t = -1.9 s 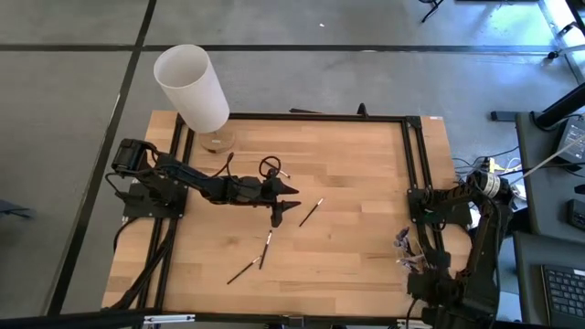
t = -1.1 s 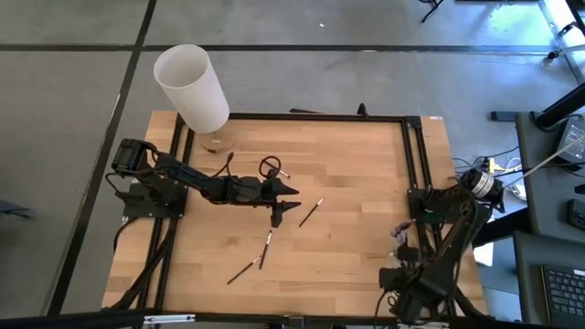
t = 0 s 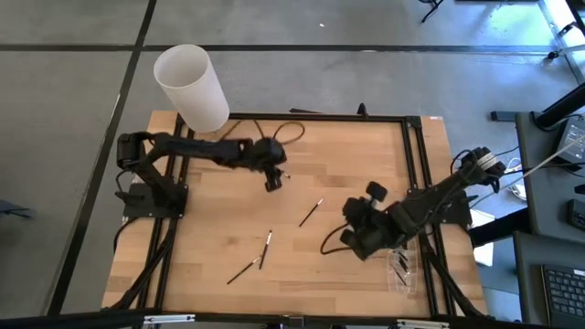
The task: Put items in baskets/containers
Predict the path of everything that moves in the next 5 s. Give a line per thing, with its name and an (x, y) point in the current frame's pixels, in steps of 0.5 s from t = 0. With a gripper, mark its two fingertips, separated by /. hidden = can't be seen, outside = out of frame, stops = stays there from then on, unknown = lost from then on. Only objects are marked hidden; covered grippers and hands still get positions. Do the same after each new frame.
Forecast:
thin black makeup brush: (277, 170) (277, 170) (277, 168) (278, 166) (286, 162) (295, 165) (301, 173) (306, 181) (305, 185) (305, 189) (308, 195)
robot's left gripper: (281, 163)/(284, 173) (279, 156)/(279, 166) (278, 162)/(277, 171) (275, 167)/(275, 170) (282, 161)/(283, 162) (301, 170)/(301, 171) (307, 176)/(308, 177) (306, 182)/(306, 183) (307, 187)/(307, 189) (307, 194)/(307, 196) (306, 198)/(307, 199)
robot's right gripper: (347, 210)/(349, 206) (327, 210)/(328, 207) (321, 195)/(322, 192) (321, 194)/(321, 191) (311, 194)/(312, 192) (311, 197)/(312, 195) (317, 188)/(318, 183) (316, 184)/(317, 176) (310, 188)/(311, 180) (302, 193)/(302, 186) (302, 191)/(302, 189)

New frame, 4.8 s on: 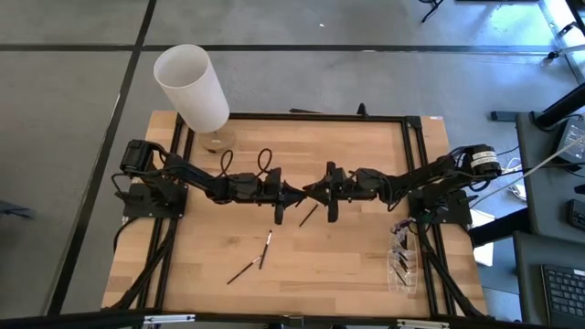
thin black makeup brush: (304, 192) (313, 199) (321, 206) hidden hidden hidden hidden hidden hidden hidden hidden
robot's left gripper: (307, 196)/(307, 197) (305, 199)/(305, 202) (299, 198)/(300, 206) (299, 197)/(301, 205) (300, 195)/(301, 204) (300, 199)/(301, 207) (296, 195)/(298, 202) (305, 199)/(308, 207) (310, 205)/(313, 212) (307, 206)/(307, 207) (316, 207)/(317, 207)
robot's right gripper: (302, 191)/(302, 188) (303, 191)/(303, 189) (319, 206)/(319, 204) (361, 244)/(362, 243) (392, 246)/(393, 245) (394, 251)/(395, 249) (396, 253)/(399, 248) (385, 239)/(389, 233) (380, 240)/(384, 234) (380, 240)/(383, 237) (367, 228)/(369, 225)

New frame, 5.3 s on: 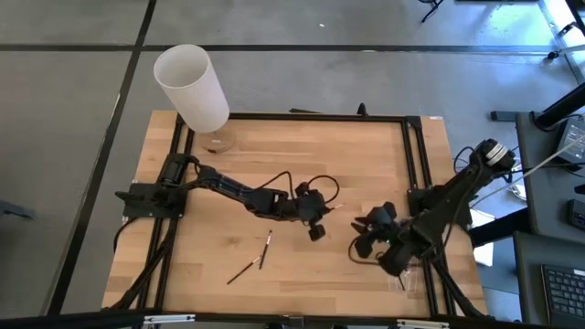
robot's left gripper: (329, 210)/(329, 211) (328, 201)/(328, 202) (328, 202)/(328, 203) (328, 204)/(328, 205) (328, 205)/(328, 206) (326, 205)/(327, 210) (322, 211)/(322, 220) stops
robot's right gripper: (351, 224)/(354, 219) (348, 208)/(351, 201) (336, 203)/(338, 196) (331, 202)/(333, 194) (329, 200)/(330, 200) (322, 200)/(322, 199) (357, 203)/(357, 202) (394, 232)/(395, 231) (396, 249)/(397, 249) (393, 253)/(393, 252) (393, 269)/(394, 268)

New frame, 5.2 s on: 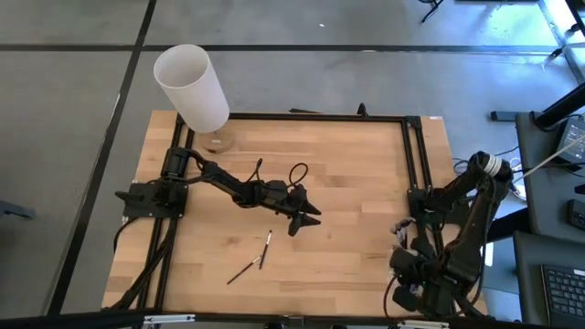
thin black makeup brush: (265, 249) (265, 249) (265, 249) (264, 249) (261, 247) (257, 246) (265, 235) (279, 218) (289, 207) (291, 203) (292, 189)
thin black makeup brush: (244, 270) (244, 270) (244, 270) (243, 270) (240, 270) (236, 270) (222, 269) (200, 269) (183, 269) (175, 269) (171, 269)
robot's left gripper: (321, 215)/(320, 223) (321, 217)/(320, 226) (290, 207)/(292, 216) (268, 225)/(273, 230) (263, 238)/(269, 243) (259, 237)/(263, 241) (265, 229)/(266, 230) (281, 195)/(282, 195) (293, 198)/(294, 199) (294, 194)/(294, 195) (295, 190)/(296, 191)
robot's right gripper: (395, 274)/(396, 271) (382, 261)/(385, 254) (354, 211)/(358, 205) (345, 187)/(350, 182) (347, 188)/(351, 183) (347, 188)/(351, 183) (347, 188)/(351, 183) (315, 207)/(317, 202) (308, 211)/(308, 206) (309, 208)/(309, 199) (303, 207)/(304, 196)

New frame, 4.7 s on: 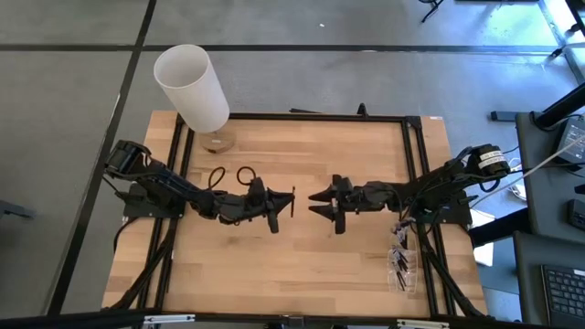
thin black makeup brush: (292, 202) (292, 181) (298, 183) (300, 187) (318, 195) (340, 212) (376, 243) (395, 255) (400, 258) stops
robot's left gripper: (294, 195)/(295, 196) (293, 176)/(294, 177) (299, 176)/(299, 177) (301, 181)/(301, 183) (300, 182)/(301, 185) (301, 185)/(302, 194) (300, 185)/(302, 195) (300, 185)/(302, 194) (299, 186)/(301, 195) (299, 187)/(301, 195) (290, 192)/(292, 201)
robot's right gripper: (308, 208)/(309, 198) (301, 197)/(303, 187) (297, 190)/(298, 180) (294, 192)/(294, 185) (298, 189)/(298, 188) (335, 213)/(335, 211) (369, 246)/(369, 244) (390, 258)/(390, 256) (397, 258)/(397, 256) (399, 258)/(401, 253) (381, 234)/(383, 229)

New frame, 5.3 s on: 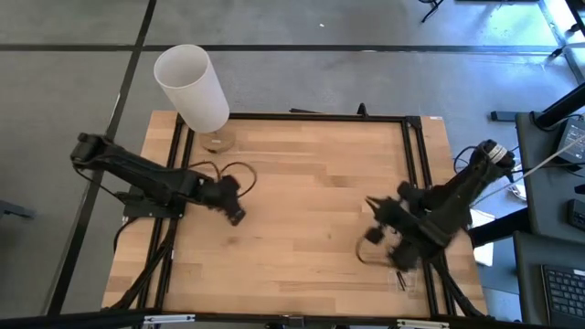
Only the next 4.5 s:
robot's left gripper: (238, 202)/(244, 208) (197, 243)/(204, 247) (178, 260)/(184, 264) (182, 265)/(188, 269) (177, 261)/(180, 264) (173, 263)/(173, 263) (166, 267)/(166, 267) (170, 266)/(170, 266) (168, 268)/(168, 268) (170, 261)/(170, 261)
robot's right gripper: (367, 200)/(368, 199) (329, 204)/(329, 204) (311, 207)/(311, 206) (307, 193)/(307, 193) (302, 187)/(302, 187) (302, 180)/(302, 180) stops

